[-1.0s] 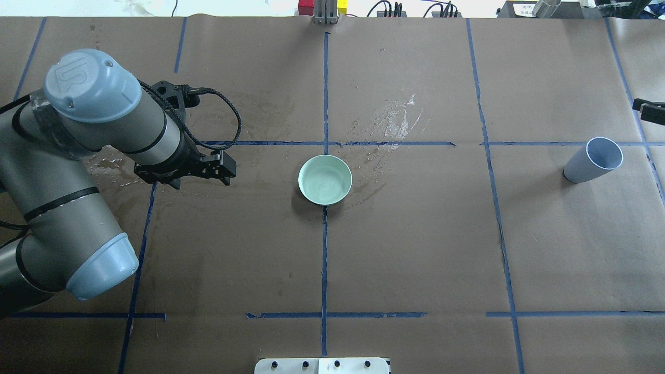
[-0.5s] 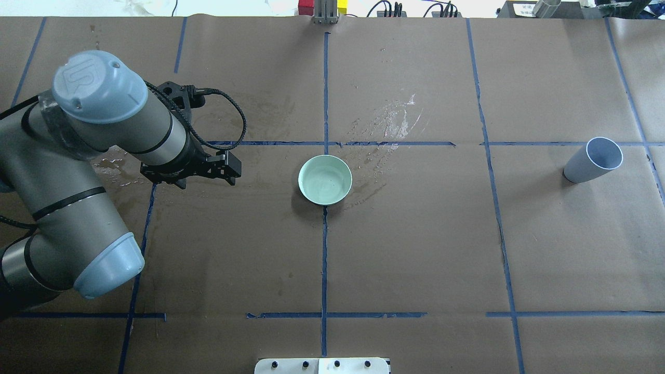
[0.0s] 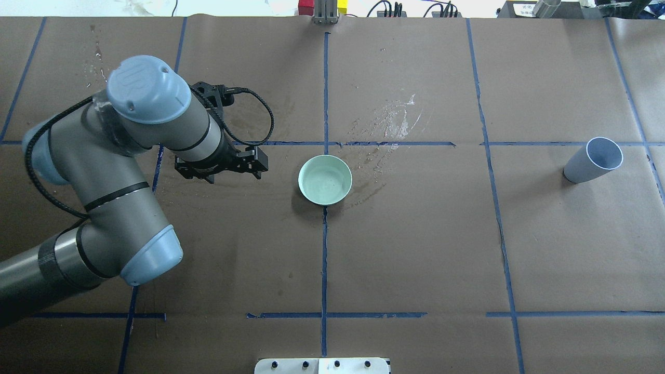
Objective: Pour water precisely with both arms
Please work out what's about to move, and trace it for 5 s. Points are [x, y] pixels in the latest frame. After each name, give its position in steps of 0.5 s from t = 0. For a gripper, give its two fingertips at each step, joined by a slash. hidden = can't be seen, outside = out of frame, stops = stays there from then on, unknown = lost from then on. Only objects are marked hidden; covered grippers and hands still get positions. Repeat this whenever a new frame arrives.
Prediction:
light green bowl: [325, 180] [325, 180] [325, 180] [325, 180] [324, 182] [324, 179] [267, 165] [204, 150] [86, 164] [53, 186] [56, 186]
robot's left gripper: [217, 179]/[259, 175] [256, 180]/[295, 172] [272, 186]/[308, 177] [285, 193]/[312, 185] [300, 192]/[302, 192] [299, 185]/[300, 185] [262, 167]/[263, 167] [173, 155]/[174, 155] [59, 168]/[60, 168] [31, 188]/[32, 188] [35, 187]/[36, 187]

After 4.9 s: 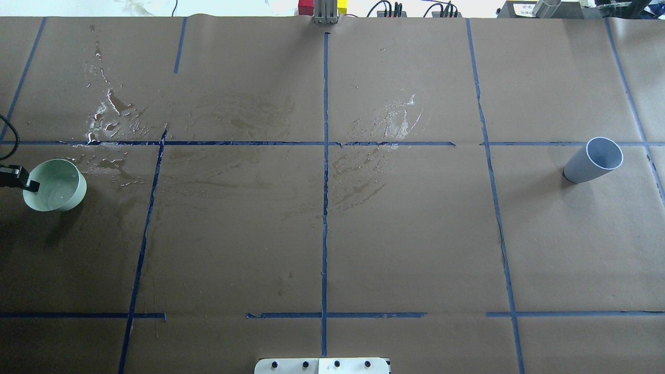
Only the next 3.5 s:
robot's left gripper: [34, 187]/[35, 187] [39, 184]/[40, 184] [35, 183]/[46, 182] [13, 171]/[44, 172] outside outside outside outside

